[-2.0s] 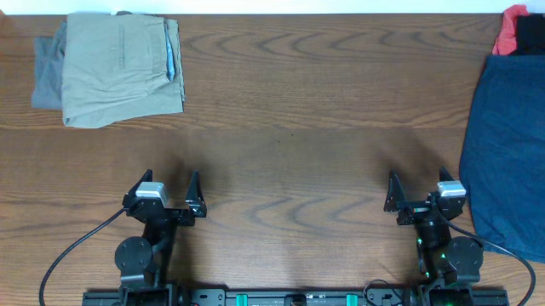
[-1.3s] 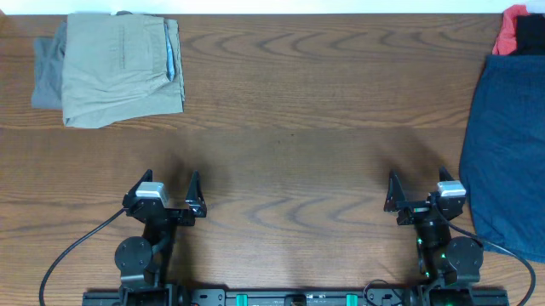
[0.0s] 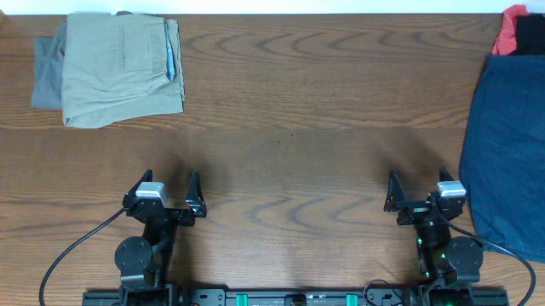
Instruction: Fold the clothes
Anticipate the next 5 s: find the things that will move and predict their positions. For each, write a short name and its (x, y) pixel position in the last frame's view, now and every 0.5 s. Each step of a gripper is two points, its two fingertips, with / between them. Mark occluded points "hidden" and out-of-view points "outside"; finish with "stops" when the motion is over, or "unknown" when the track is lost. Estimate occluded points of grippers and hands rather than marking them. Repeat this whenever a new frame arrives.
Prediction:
navy blue shorts: (511, 158) (511, 158) (511, 158) (511, 158) (511, 158) (511, 158) (511, 158) (511, 158) (511, 158) (509, 157) (467, 151)
robot's right gripper: (393, 171)/(439, 168) (393, 171)/(439, 168) (396, 168)/(432, 171) (384, 176)/(409, 162) (418, 123)/(466, 119) (465, 40)/(517, 50) (474, 61)/(516, 66) (478, 86)/(514, 91) (501, 91)/(501, 91) (529, 68)/(529, 68) (452, 48)/(452, 48)

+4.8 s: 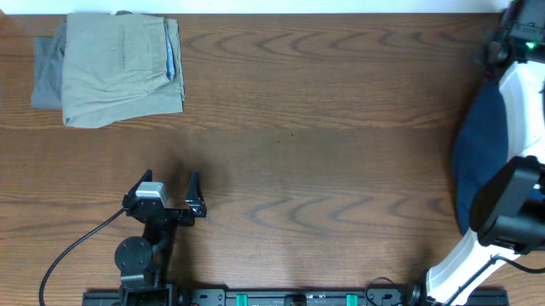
navy blue shorts: (502, 153) (413, 149) (344, 148) (329, 149) (329, 149) (329, 149) (327, 146) (326, 140) (331, 135) (336, 133) (336, 133)
robot's left gripper: (153, 170)/(196, 172) (153, 170)/(196, 172) (153, 170)/(196, 172) (153, 170)/(196, 172) (153, 170)/(196, 172) (153, 170)/(196, 172) (153, 170)/(196, 172) (153, 170)/(196, 172) (153, 170)/(196, 172) (153, 169)/(196, 171) (163, 156)/(204, 160)
robot's right gripper: (507, 52)/(507, 52) (350, 57)/(350, 57) (267, 122)/(269, 120) (296, 123)/(334, 108) (423, 129)/(469, 144) (402, 161)/(436, 177) (408, 163)/(419, 169) (415, 139)/(415, 139) (415, 99)/(443, 109) (411, 104)/(450, 123) (408, 105)/(445, 124)

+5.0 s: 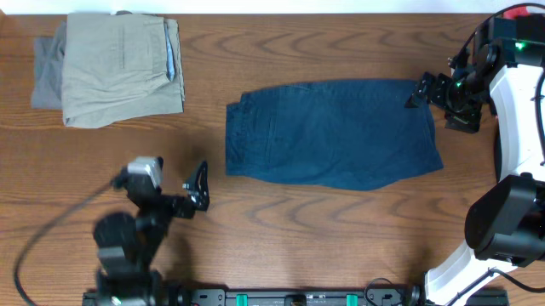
navy blue shorts: (336, 133) (336, 133) (336, 133) (336, 133) (333, 136) (276, 144) (282, 148) (310, 148) (312, 146) (267, 148) (256, 150)
robot's left gripper: (163, 156)/(204, 160) (175, 113)/(213, 110) (200, 131)/(232, 122) (227, 144)/(257, 137) (244, 148)/(244, 148) (182, 140)/(182, 140) (224, 132)/(225, 132) (280, 128)/(281, 128) (262, 138)/(262, 139) (198, 120)/(199, 120) (225, 117)/(226, 117)
robot's right gripper: (408, 105)/(445, 124) (407, 108)/(444, 128) (407, 108)/(444, 128) (406, 109)/(444, 128) (406, 111)/(444, 130) (399, 113)/(437, 131) (367, 115)/(406, 126) (352, 143)/(364, 145) (363, 156)/(369, 158) (361, 157)/(375, 160) (343, 149)/(356, 152)

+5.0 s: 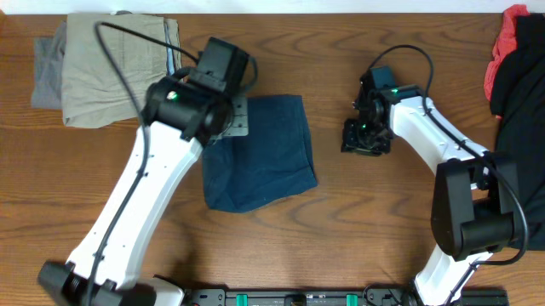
navy blue shorts: (256, 150) (264, 151) (267, 152) (269, 153) (272, 152) (272, 152) (272, 152) (272, 152) (272, 152) (269, 148) (238, 116)
robot's left gripper: (225, 117)/(226, 117) (268, 122)/(269, 122) (292, 135)/(293, 135) (286, 128)/(309, 131) (229, 131)/(250, 128) (237, 155)/(245, 154) (229, 169)/(230, 169) (204, 138)/(245, 136) (207, 150)/(242, 145) (240, 155)/(244, 155) (217, 100)/(218, 100)
robot's right gripper: (343, 149)/(356, 152) (321, 155)/(323, 156) (313, 157)/(316, 158) (317, 164)/(320, 164) (351, 141)/(356, 142) (303, 163)/(308, 163) (329, 188)/(329, 188) (327, 154)/(367, 147) (370, 139)/(412, 143) (387, 136)/(429, 145) (387, 136)/(429, 145)

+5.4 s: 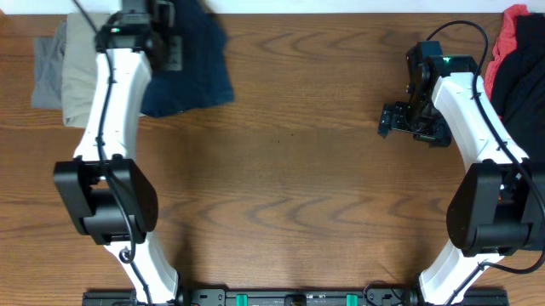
navy blue shorts: (182, 59) (151, 40) (142, 34) (135, 37) (127, 44) (122, 48) (120, 49) (117, 50) (119, 50) (121, 49) (120, 53)
robot's left gripper: (163, 53)/(164, 53) (130, 27)/(131, 27) (112, 22)/(113, 22) (98, 26)/(99, 26) (70, 33)/(90, 31) (80, 43)/(87, 42) (83, 63)/(85, 63) (74, 86)/(76, 85) (60, 13)/(72, 8) (129, 42)/(142, 37) (129, 81)/(143, 75)

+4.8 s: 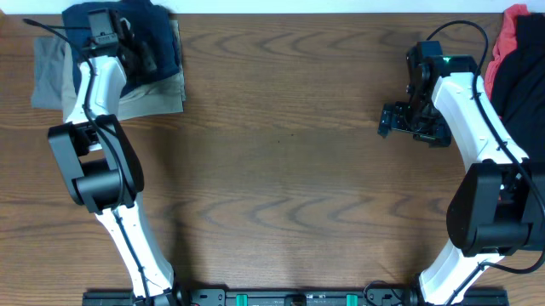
navy blue shorts: (123, 48) (115, 60) stops
folded khaki shorts: (122, 69) (112, 81) stops
robot's left gripper: (137, 67)/(151, 62) (107, 90)/(124, 81) (63, 87)/(104, 58) (88, 181)/(134, 150) (86, 198)/(135, 168) (118, 195)/(168, 186) (143, 163)/(188, 167) stops

